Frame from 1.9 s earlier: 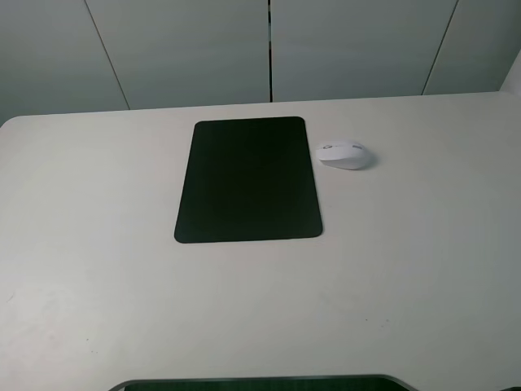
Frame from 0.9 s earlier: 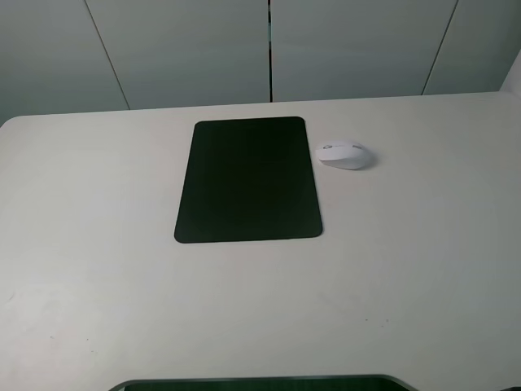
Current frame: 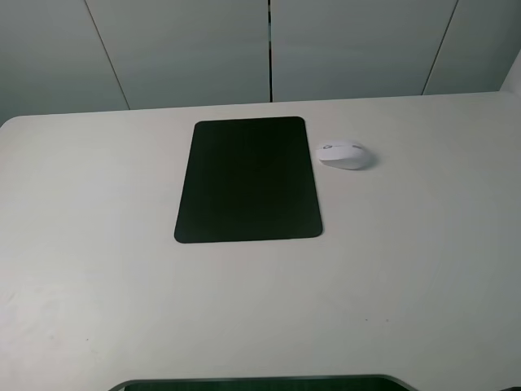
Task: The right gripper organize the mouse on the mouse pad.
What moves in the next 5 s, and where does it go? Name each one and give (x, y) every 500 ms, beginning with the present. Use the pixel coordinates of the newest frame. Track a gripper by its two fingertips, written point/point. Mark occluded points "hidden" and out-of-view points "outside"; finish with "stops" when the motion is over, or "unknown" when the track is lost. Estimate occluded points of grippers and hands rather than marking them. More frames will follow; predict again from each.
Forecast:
white computer mouse: (345, 155) (345, 155) (345, 155) (345, 155) (345, 155) (345, 155) (345, 155) (345, 154) (344, 151) (339, 143) (313, 125)
right gripper: outside outside (486, 162)/(478, 147) (387, 146)/(392, 121) (344, 147)/(346, 122) (344, 157)/(346, 131) (344, 167)/(346, 140) (344, 173)/(346, 146) (344, 168)/(345, 144) (336, 159)/(342, 138) (299, 139)/(326, 123)

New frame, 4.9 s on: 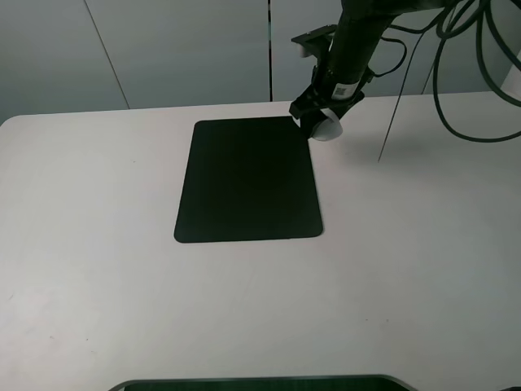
white computer mouse: (319, 123) (278, 133) (253, 150) (248, 164) stops
right gripper: (306, 138)/(332, 121) (262, 144)/(295, 136) (235, 158)/(271, 155) (230, 172)/(267, 170) (235, 164)/(278, 162) (245, 145)/(298, 143) (265, 132)/(327, 129) outside outside outside outside

